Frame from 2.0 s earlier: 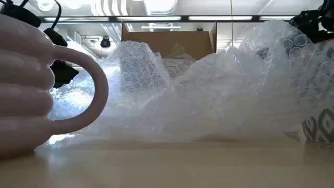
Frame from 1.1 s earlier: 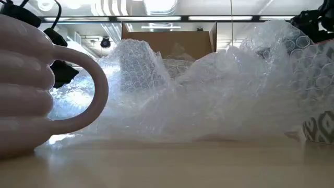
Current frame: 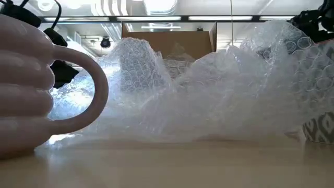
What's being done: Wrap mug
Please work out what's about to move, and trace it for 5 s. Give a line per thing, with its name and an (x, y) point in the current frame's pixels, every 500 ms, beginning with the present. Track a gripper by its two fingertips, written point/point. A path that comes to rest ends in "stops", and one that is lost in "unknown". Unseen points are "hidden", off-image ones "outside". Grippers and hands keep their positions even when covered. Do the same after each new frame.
left gripper: (79, 72)/(56, 87) (79, 72)/(56, 87) (79, 72)/(56, 87) (79, 72)/(56, 87) (89, 43)/(69, 74) (97, 36)/(74, 70) (114, 37)/(89, 61) (137, 40)/(104, 57) (148, 42)/(117, 57) (151, 44)/(119, 58) (156, 45)/(120, 58)
right gripper: (258, 53)/(284, 68) (258, 53)/(284, 68) (258, 53)/(284, 68) (258, 53)/(284, 68) (258, 53)/(284, 68) (258, 53)/(284, 68) (255, 44)/(283, 62) (249, 33)/(275, 51) (248, 41)/(275, 49) (268, 49)/(299, 59) (280, 67)/(309, 72)

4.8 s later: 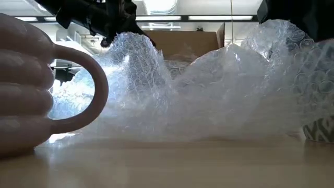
grey and white patterned mug: (323, 92) (323, 86) hidden hidden hidden hidden (288, 101) (288, 101) (288, 101) hidden (288, 101)
clear bubble wrap sheet: (240, 91) (240, 91) (240, 91) (241, 91) (241, 91) (233, 91) (215, 94) (199, 99) (183, 104) (224, 107) (248, 108)
clear bubble wrap sheet: (117, 96) (117, 94) (117, 94) (116, 94) (116, 93) (113, 94) (104, 96) (96, 94) (89, 91) (67, 99) (62, 101)
left gripper: (156, 45)/(120, 58) (156, 45)/(120, 58) (157, 43)/(123, 58) (158, 41)/(126, 57) (161, 46)/(129, 60) (141, 65)/(116, 72) (110, 78)/(97, 79) (118, 72)/(102, 75) (126, 65)/(107, 70) (73, 59)/(50, 68) (119, 33)/(77, 44)
right gripper: (279, 65)/(308, 70) (282, 70)/(311, 73) (272, 72)/(300, 76) (262, 73)/(290, 79) (245, 69)/(269, 76) (237, 70)/(250, 75) (237, 85)/(247, 88) (208, 88)/(219, 91) (180, 91)/(190, 95) (226, 101)/(237, 101) (220, 95)/(232, 95)

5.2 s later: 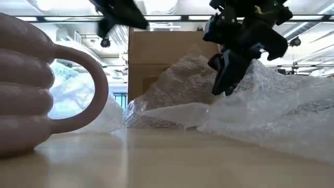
pink ribbed mug: (32, 86) (32, 86) (32, 86) (32, 86) (32, 86) (32, 86) (32, 86) (32, 86) (30, 86) (21, 87) (9, 88)
clear bubble wrap sheet: (248, 108) (244, 109) (239, 109) (237, 110) (237, 110) (238, 109) (241, 107) (244, 105) (243, 93) (230, 99) (224, 102)
clear bubble wrap sheet: (64, 100) (64, 100) (64, 100) (64, 100) (64, 100) (63, 100) (58, 100) (54, 99) (51, 99) (44, 96) (42, 95)
left gripper: (148, 27)/(101, 37) (133, 66)/(103, 71) (117, 105)/(104, 105) (115, 121)/(108, 119) (122, 122)/(114, 120) (128, 120)/(118, 117) (126, 106)/(110, 102) (124, 92)/(102, 87) (152, 63)/(108, 69) (93, 113)/(76, 113) (63, 130)/(59, 128)
right gripper: (214, 94)/(228, 95) (240, 87)/(252, 94) (265, 81)/(275, 92) (278, 89)/(292, 101) (283, 107)/(304, 116) (287, 121)/(314, 128) outside outside outside outside outside

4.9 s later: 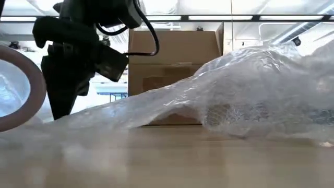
clear bubble wrap sheet: (224, 102) (222, 104) (222, 105) (226, 102) (226, 105) (224, 109) (224, 109) (224, 109) (222, 112) (222, 112) (220, 114)
left gripper: (61, 131)/(56, 128) (75, 127)/(71, 125) (88, 125)/(85, 122) (95, 124)/(91, 122) (99, 122)/(95, 120) (102, 120)/(98, 118) (104, 118)/(99, 117) (108, 115)/(104, 115) (98, 122)/(94, 121) (68, 133)/(63, 132) (54, 139)/(48, 137)

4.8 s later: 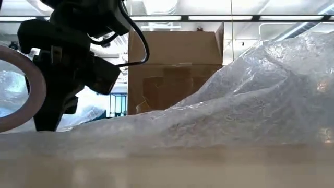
grey and white patterned mug: hidden hidden hidden hidden hidden (288, 101) (287, 102) (280, 99) (264, 91) (251, 85) (251, 86)
clear bubble wrap sheet: (222, 112) (216, 117) (211, 123) (204, 129) (190, 138) (183, 143) (183, 143) (182, 144) (181, 146) stops
left gripper: (48, 140)/(42, 138) (63, 138)/(58, 136) (79, 136)/(73, 134) (99, 130)/(89, 127) (139, 105)/(101, 102) (173, 81)/(116, 82) (192, 71)/(129, 76) (199, 68)/(135, 76) (202, 50)/(141, 66) (205, 36)/(146, 57) (205, 36)/(143, 58)
right gripper: outside outside outside outside outside outside (283, 65)/(293, 66) (284, 82)/(297, 85) (272, 73)/(289, 79) (264, 65)/(283, 74) outside

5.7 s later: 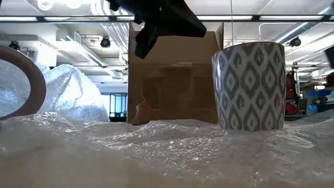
grey and white patterned mug: (249, 87) (249, 87) (229, 85) (198, 100) (186, 106) (186, 106) (184, 106) (189, 99) (222, 105) (221, 105) (219, 105)
clear bubble wrap sheet: (180, 147) (185, 145) (217, 128) (205, 134) (185, 141) (178, 145) (176, 146) (173, 146) stops
left gripper: (205, 35)/(140, 58) (206, 36)/(141, 58) (208, 38)/(142, 60) (211, 36)/(145, 60) (212, 32)/(146, 58) (188, 43)/(123, 60) (155, 73)/(96, 69) (159, 76)/(99, 73) (178, 53)/(115, 61) (195, 72)/(130, 78) (213, 90)/(145, 96)
right gripper: outside (314, 110)/(330, 107) (237, 21)/(250, 18) (267, 60)/(277, 61) (316, 107)/(331, 102) (232, 18)/(246, 40) (206, 87)/(213, 91) (219, 93)/(229, 97) (237, 104)/(253, 110) (234, 96)/(247, 100) (230, 88)/(241, 91)

